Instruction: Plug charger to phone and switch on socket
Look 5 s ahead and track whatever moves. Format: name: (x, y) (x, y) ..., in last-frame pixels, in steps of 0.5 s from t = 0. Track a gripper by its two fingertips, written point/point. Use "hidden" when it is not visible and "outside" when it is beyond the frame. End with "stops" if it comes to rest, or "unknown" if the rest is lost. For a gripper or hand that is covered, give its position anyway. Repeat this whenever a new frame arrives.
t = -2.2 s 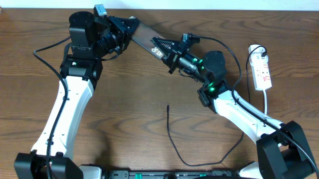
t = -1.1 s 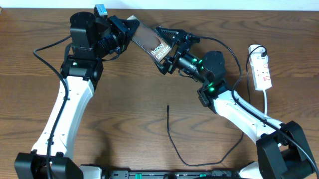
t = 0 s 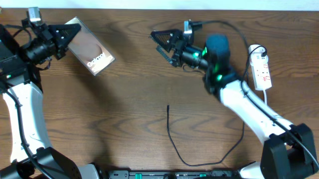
Galaxy smartphone: (90, 46) (89, 49) (89, 52) stops
robot's left gripper: (80, 27)/(80, 26) (80, 29)/(80, 29) (82, 31)/(81, 31) stops
robot's right gripper: (152, 35)/(158, 48) (165, 42)/(187, 53) (154, 78)/(178, 82) (146, 95)/(170, 96) (150, 105)/(171, 106) (149, 108)/(172, 110) (152, 112)/(173, 113) (151, 111)/(173, 113) (152, 109)/(173, 111) (152, 110)/(173, 112) (153, 113)/(172, 115)

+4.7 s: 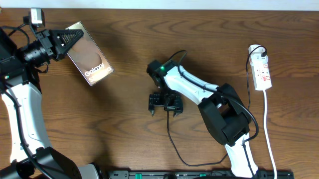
black charger cable: (226, 156) (226, 156) (226, 156) (226, 156) (226, 156) (226, 156) (226, 154) (217, 149) (214, 148) (218, 151) (223, 154)
robot's right gripper: (154, 113)/(173, 115) (154, 113)/(172, 115) (161, 111)/(169, 112) (163, 111)/(168, 111) (165, 111)/(167, 111) (166, 111)/(166, 111) (167, 108)/(167, 108) (156, 90)/(156, 90) (150, 82)/(150, 82) (155, 85)/(155, 85) (190, 91)/(190, 91)

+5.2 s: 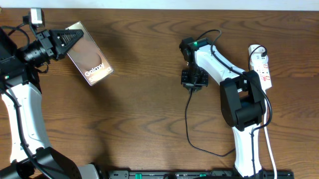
Galaxy smartphone: (89, 53) (89, 53) (89, 53) (89, 53) (89, 53) (89, 53) (90, 53) (91, 55) (96, 59) (103, 60) (104, 60)
black charger cable: (224, 155) (224, 155) (224, 155) (224, 155) (223, 154) (215, 150) (206, 146) (199, 140) (195, 135) (193, 133) (192, 132)
robot's left gripper: (83, 32)/(83, 32) (83, 32)/(83, 32) (83, 32)/(83, 32) (83, 32)/(83, 32) (83, 32)/(83, 32) (83, 32)/(83, 32) (83, 32)/(83, 32) (85, 34)/(85, 34) (98, 40)/(98, 40) (100, 40)/(100, 40) (103, 40)/(103, 40)
robot's right gripper: (191, 91)/(195, 91) (190, 93)/(198, 94) (186, 92)/(191, 93) (187, 91)/(188, 91) (186, 91)/(186, 91) (149, 88)/(149, 88) (135, 92)/(135, 92) (130, 96)/(130, 96) (123, 97)/(123, 97) (122, 98)/(122, 98) (119, 94)/(119, 94)

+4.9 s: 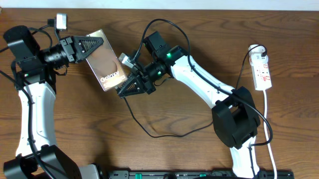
Galaxy smartphone: (104, 60) (104, 59) (104, 57) (104, 56) (103, 53) stops
robot's left gripper: (103, 40)/(103, 40) (102, 40)/(102, 40) (101, 38)/(101, 38) (100, 37)/(100, 37) (98, 34)/(98, 34) (96, 33)/(96, 33) (97, 34)/(97, 34) (98, 34)/(98, 34) (100, 34)/(101, 34) (96, 34)/(97, 34) (98, 35)/(98, 35)
robot's right gripper: (119, 94)/(119, 94) (119, 94)/(119, 94) (120, 93)/(120, 93) (122, 88)/(122, 88) (121, 86)/(121, 86) stops

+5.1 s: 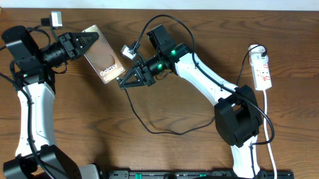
Galaxy smartphone: (102, 54) (102, 54) (103, 54) (105, 54) (105, 54) (92, 54) (90, 55) stops
black charger cable: (192, 130) (192, 130) (192, 130) (192, 130) (192, 130) (197, 133) (214, 145) (218, 148) stops
robot's left gripper: (98, 35)/(98, 35) (98, 35)/(98, 35) (100, 35)/(101, 35) (102, 35)/(102, 35) (101, 34)/(101, 34) (83, 34)/(83, 34) (84, 35)/(84, 35) stops
robot's right gripper: (121, 85)/(121, 85) (121, 85)/(121, 85) (121, 85)/(121, 85) (121, 85)/(121, 85) (120, 84)/(120, 84) (125, 80)/(125, 80) (181, 81)/(182, 81) (183, 79)/(186, 79) (176, 78)/(187, 80) (174, 82)/(187, 85) (178, 84)/(182, 85)

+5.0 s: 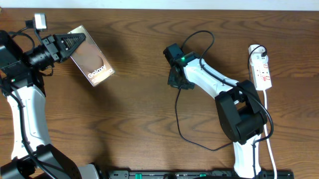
Galaxy smartphone: (90, 56) (90, 56) (90, 56) (90, 55) (92, 53) (95, 53) (95, 51) (91, 42) (88, 42) (86, 42) (85, 42)
black charger cable: (219, 148) (219, 148) (207, 143) (199, 140) (193, 132) (190, 129) (190, 129) (189, 127) (188, 125) (186, 123) (185, 122)
robot's left gripper: (85, 36)/(85, 36) (85, 36)/(85, 36) (85, 36)/(85, 36) (85, 36)/(85, 36) (87, 34)/(87, 34) (87, 33)/(88, 33) (90, 33)/(90, 33) (83, 23)/(83, 23) (82, 21)/(82, 21) (74, 22)/(74, 22) (76, 24)/(76, 24)
robot's right gripper: (178, 84)/(182, 85) (179, 83)/(179, 83) (138, 85)/(138, 85) (124, 93)/(124, 93) (117, 84)/(117, 84) (117, 82)/(117, 82) (117, 82)/(117, 82) (115, 78)/(115, 78) (112, 73)/(112, 73) stops

